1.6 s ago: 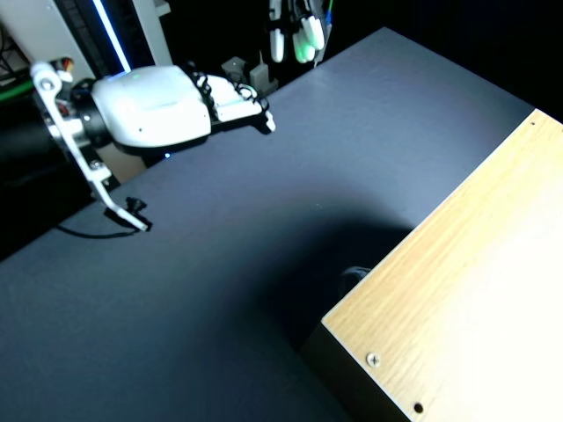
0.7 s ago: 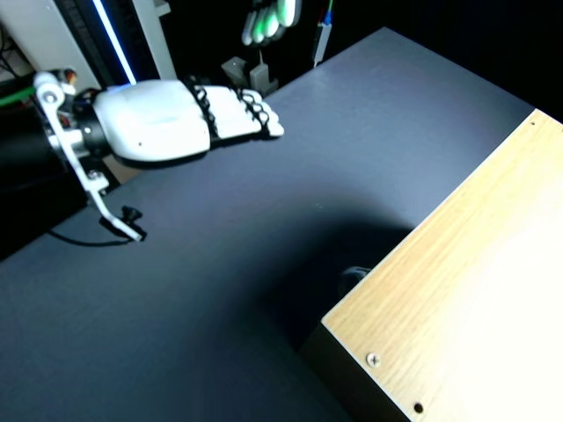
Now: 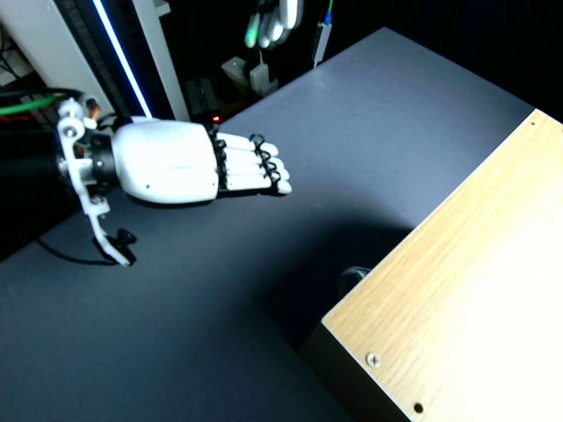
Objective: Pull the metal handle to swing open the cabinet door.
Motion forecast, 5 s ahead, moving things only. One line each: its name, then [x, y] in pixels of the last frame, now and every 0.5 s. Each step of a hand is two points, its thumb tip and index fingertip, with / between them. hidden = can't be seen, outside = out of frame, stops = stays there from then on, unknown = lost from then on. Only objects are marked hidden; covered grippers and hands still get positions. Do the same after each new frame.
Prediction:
left robot hand: [220, 137]/[277, 150] [231, 146]/[290, 172] [241, 155]/[303, 193] [250, 160]/[314, 211] [252, 154]/[312, 213] [255, 182]/[304, 252] [261, 200]/[304, 270] [274, 211]/[313, 281] [296, 225]/[332, 291] [304, 222]/[340, 287] [304, 214]/[337, 277]

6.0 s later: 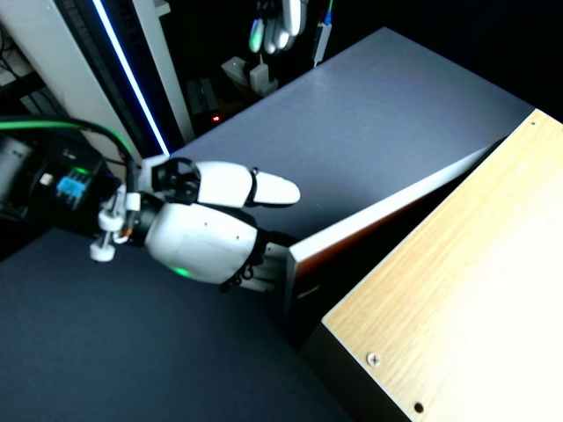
brown cabinet door with metal handle: [373, 229] [368, 218] [366, 213] [367, 217] stops
left robot hand: [299, 193]/[327, 254] [290, 181]/[316, 242] [281, 177]/[308, 238] [273, 184]/[303, 245] [265, 190]/[298, 253] [252, 186]/[290, 245] [223, 189]/[268, 247] [202, 216]/[255, 265] [217, 230]/[269, 284] [231, 243]/[283, 303] [245, 246]/[297, 312]

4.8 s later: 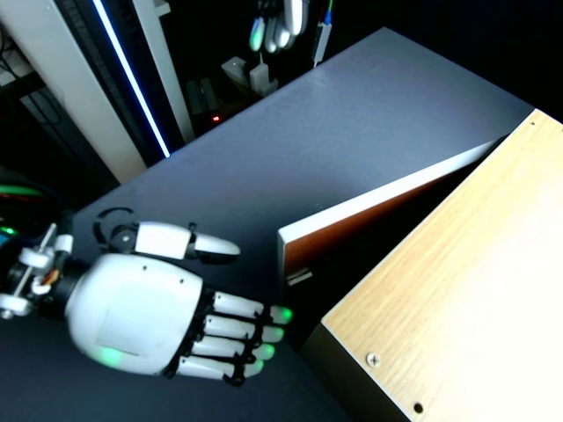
brown cabinet door with metal handle: [369, 221] [369, 221] [365, 210] [363, 201] [361, 184] [361, 172] [364, 162] [368, 152] [374, 144] [381, 138] [388, 132]
left robot hand: [239, 251]/[291, 315] [253, 238]/[305, 308] [258, 215]/[314, 279] [256, 198]/[315, 254] [250, 180]/[312, 225] [247, 166]/[309, 203] [246, 148]/[311, 178] [246, 126]/[312, 150] [248, 111]/[312, 130] [252, 100]/[314, 115] [257, 90]/[317, 100]

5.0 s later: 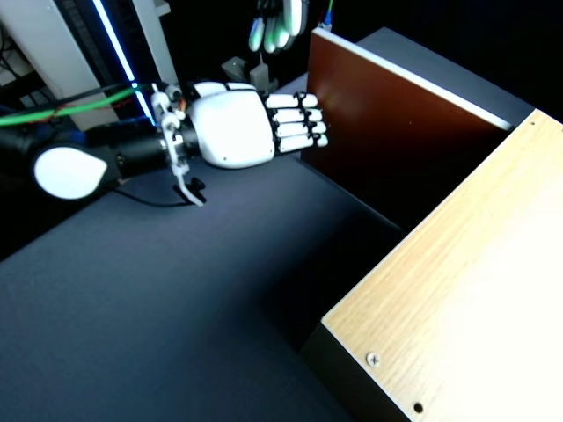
brown cabinet door with metal handle: [388, 132] [392, 129] [398, 127] stops
left robot hand: [257, 90]/[317, 100] [267, 86]/[327, 94] [276, 80]/[336, 85] [278, 80]/[338, 85] [277, 83]/[337, 90] [270, 94]/[337, 109] [264, 85]/[342, 100] [255, 56]/[344, 64] [256, 64]/[344, 77] stops
right robot hand: [293, 34]/[253, 50] [295, 34]/[255, 51] [295, 35]/[256, 51] [295, 35]/[256, 52] [295, 34]/[255, 51] [284, 26]/[246, 43] [279, 22]/[242, 39] [283, 24]/[244, 40] stops

